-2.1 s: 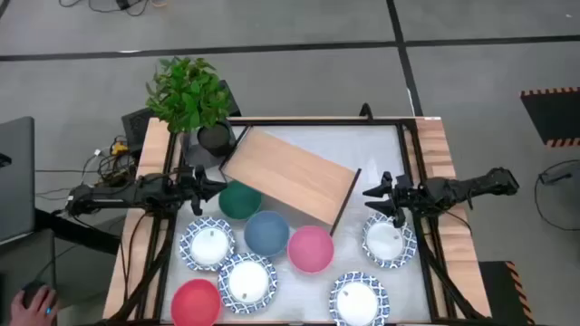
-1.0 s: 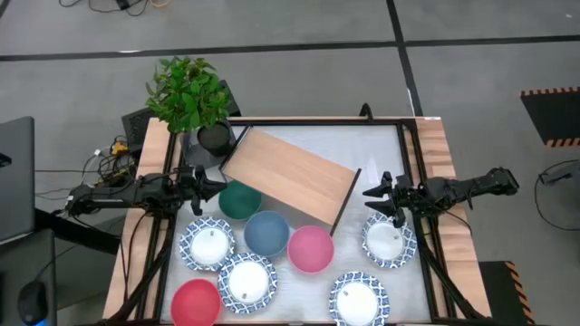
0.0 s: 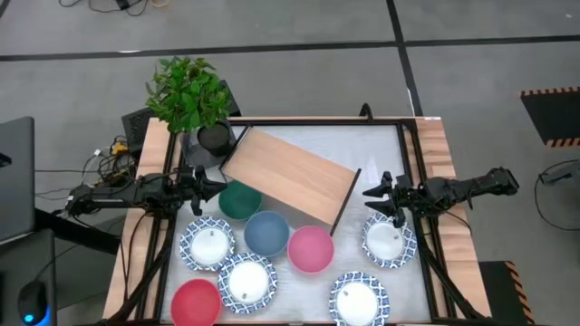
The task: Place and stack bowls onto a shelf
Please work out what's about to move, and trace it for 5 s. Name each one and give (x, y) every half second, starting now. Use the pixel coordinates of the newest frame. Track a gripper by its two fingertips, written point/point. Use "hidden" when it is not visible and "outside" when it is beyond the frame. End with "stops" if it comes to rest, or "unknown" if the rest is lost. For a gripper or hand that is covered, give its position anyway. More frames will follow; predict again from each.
robot's left gripper: (228, 187)/(228, 187) (228, 187)/(228, 187) (227, 183)/(227, 183) (227, 184)/(227, 184) (227, 183)/(227, 183) (225, 182)/(225, 182) (197, 161)/(192, 164) (208, 171)/(203, 173) (199, 205)/(202, 209) (202, 215)/(204, 222) (199, 217)/(204, 228)
robot's right gripper: (365, 204)/(363, 193) (365, 201)/(362, 191) (365, 201)/(362, 191) (365, 201)/(362, 191) (365, 201)/(362, 193) (366, 199)/(362, 195) (370, 193)/(365, 191) (406, 168)/(394, 164) (401, 166)/(394, 159) (392, 172)/(387, 167) (390, 173)/(385, 167)

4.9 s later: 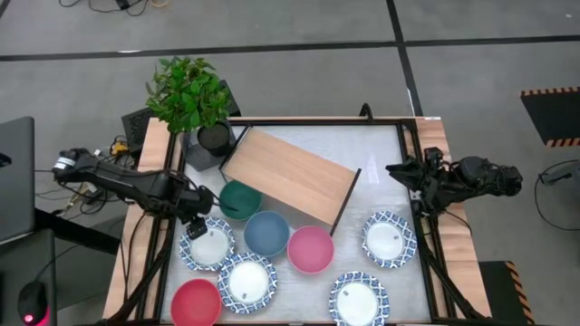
green bowl: (240, 198) (240, 198) (240, 198) (240, 198) (240, 198) (231, 195) (233, 206) (233, 199) (248, 155) (254, 149) (260, 144)
robot's left gripper: (198, 217)/(203, 228) (202, 219)/(208, 230) (222, 206)/(223, 220) (230, 207)/(229, 221) (231, 210)/(230, 221) (230, 217)/(230, 218) (231, 229)/(231, 229) (231, 222)/(231, 222) (245, 180)/(245, 180) (248, 167)/(248, 167) (248, 165)/(248, 165)

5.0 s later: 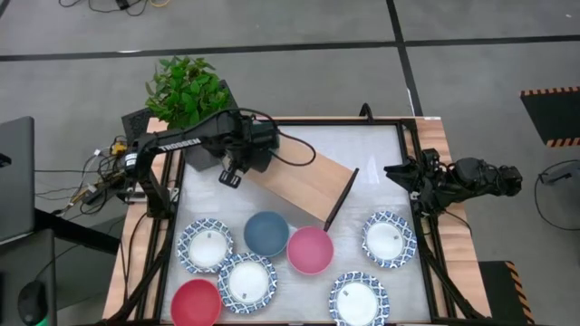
blue bowl: (266, 234) (266, 234) (266, 234) (266, 234) (266, 234) (266, 233) (263, 229) (261, 225) (266, 220) (270, 214) (267, 186)
robot's left gripper: (248, 165)/(248, 165) (248, 164)/(248, 164) (250, 156)/(246, 163) (255, 193)/(250, 200) (241, 226)/(235, 234) (257, 241)/(251, 247) (252, 246)/(247, 253) (251, 246)/(250, 246) (253, 249)/(253, 249) (256, 237)/(256, 237) (258, 169)/(258, 169)

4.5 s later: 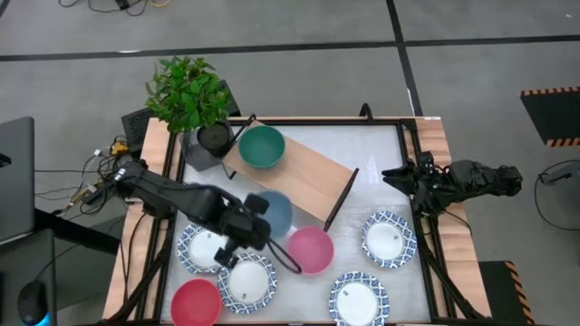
blue bowl: (270, 214) (267, 186) (263, 157) (261, 141) stops
robot's left gripper: (256, 237)/(256, 237) (258, 169)/(258, 169) (254, 160)/(254, 160) (258, 164)/(258, 164) (260, 158)/(259, 163) (262, 145)/(262, 152) (269, 158)/(269, 158) (278, 168)/(278, 168) (282, 221)/(278, 229) (296, 241)/(287, 249) (299, 249)/(289, 255)

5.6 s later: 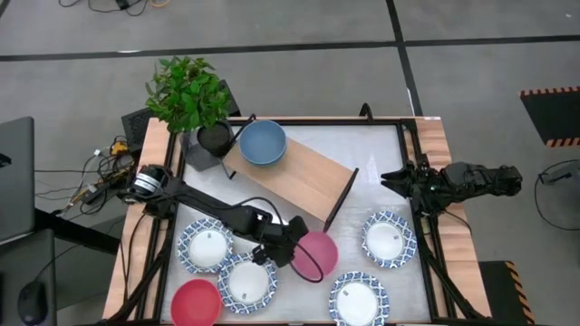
pink bowl: (314, 254) (314, 254) (311, 244) (300, 247) (284, 210) (273, 152) (264, 129) (262, 132) (263, 136) stops
robot's left gripper: (298, 246)/(289, 252) (296, 254)/(291, 256) (293, 254)/(293, 254) (282, 263)/(282, 263) (268, 242)/(268, 242) (273, 177)/(273, 177) (268, 149)/(268, 149) (265, 158)/(265, 158) (265, 156)/(265, 161) (261, 152)/(261, 162) (251, 209)/(249, 219)

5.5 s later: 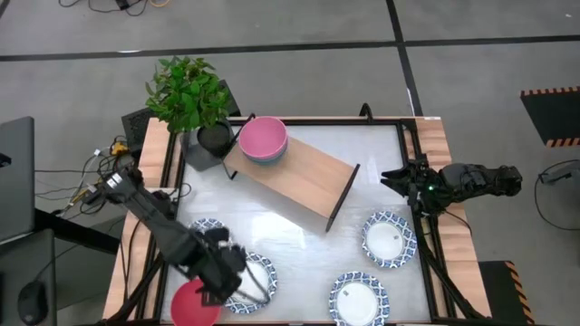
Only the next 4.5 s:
red bowl: (196, 303) (196, 305) (196, 306) (204, 315) (226, 308) (264, 234) (273, 157) (272, 129) (266, 131) (262, 128)
blue and white patterned plate: (247, 283) (247, 283) (247, 283) (257, 276) stops
robot's left gripper: (227, 268)/(227, 279) (216, 283)/(214, 293) (213, 284)/(211, 290) (208, 298)/(208, 298) (229, 294)/(229, 294) (261, 197)/(261, 197) (257, 127)/(257, 127) (252, 111)/(252, 111) (260, 107)/(260, 107) (259, 101)/(259, 101)

